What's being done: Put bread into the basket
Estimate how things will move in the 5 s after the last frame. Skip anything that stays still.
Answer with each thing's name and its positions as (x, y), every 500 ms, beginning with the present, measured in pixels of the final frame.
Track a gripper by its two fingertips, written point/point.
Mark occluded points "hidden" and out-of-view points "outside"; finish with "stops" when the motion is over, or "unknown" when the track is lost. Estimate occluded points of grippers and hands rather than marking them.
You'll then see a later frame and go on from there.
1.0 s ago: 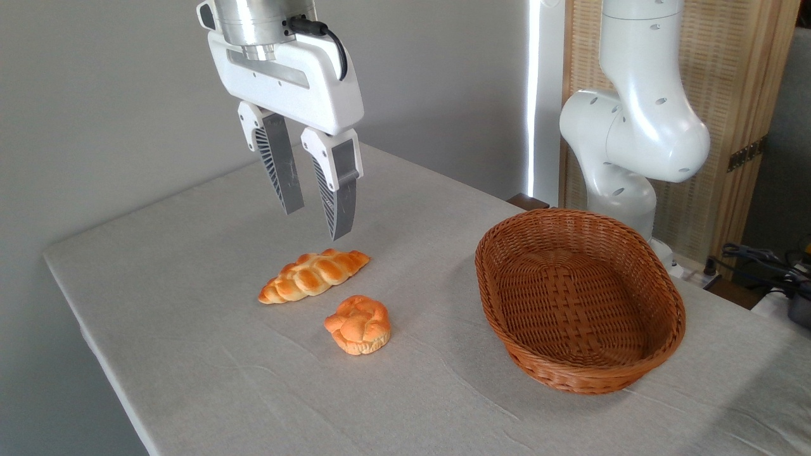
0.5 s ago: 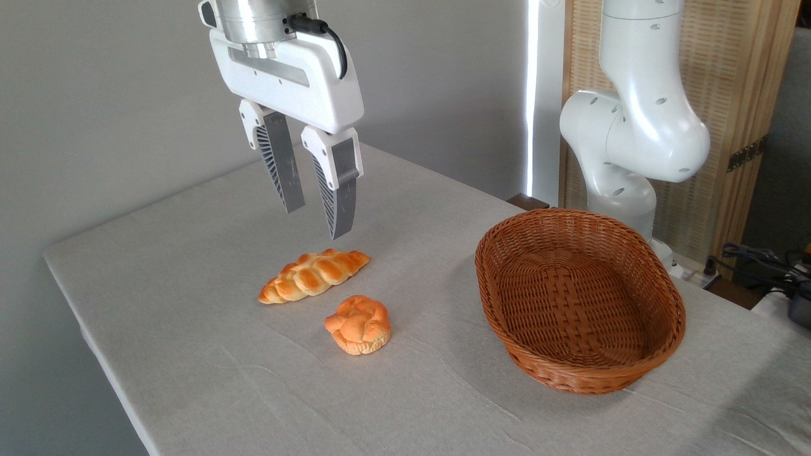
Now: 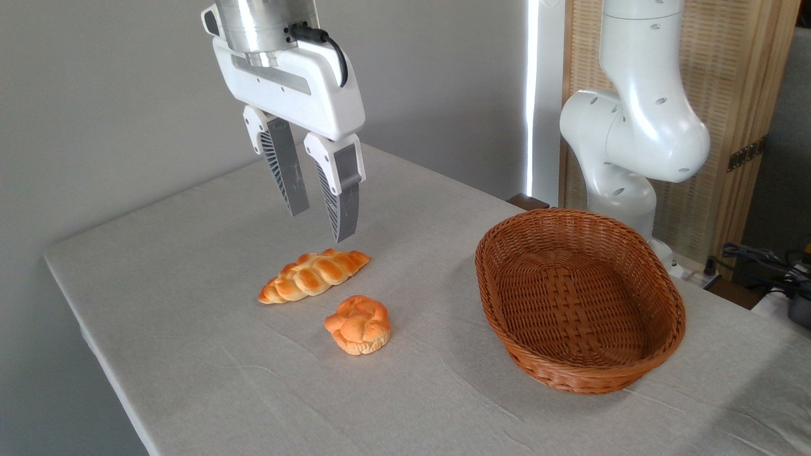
braided bread loaf: (314, 275) (314, 275) (314, 275) (314, 275) (314, 275) (312, 274) (341, 228) (504, 215) (551, 226) (555, 233) (556, 255)
robot gripper: (302, 213)/(346, 239) (313, 216)/(352, 244) (322, 221)/(354, 250) (323, 234)/(342, 264) (314, 257)/(326, 286) (313, 268)/(319, 284) (343, 223)/(349, 236) (503, 213)/(508, 225) (547, 225)/(552, 238) (552, 230)/(557, 250) (541, 223)/(547, 249)

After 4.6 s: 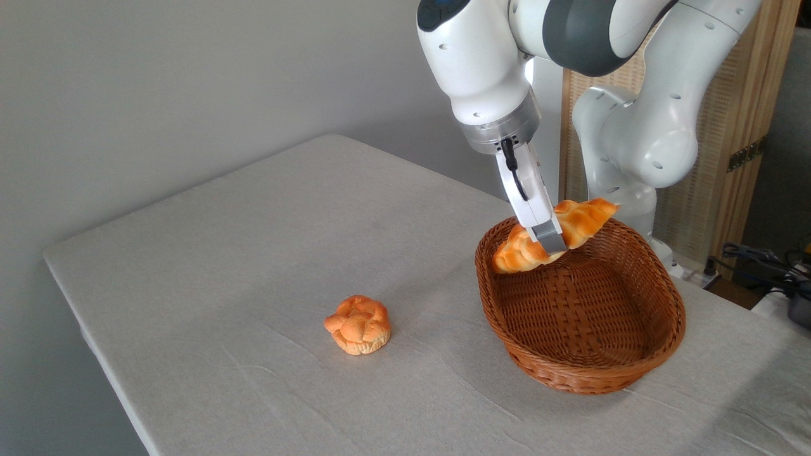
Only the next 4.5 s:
braided bread loaf: (555, 234) (556, 260) (556, 281) stops
robot gripper: (553, 231)/(558, 252) (538, 221)/(544, 249) (490, 205)/(498, 236) (346, 177)/(367, 207) (283, 178)/(323, 210) (291, 192)/(336, 221) (298, 200)/(344, 228) (304, 205)/(349, 232) stops

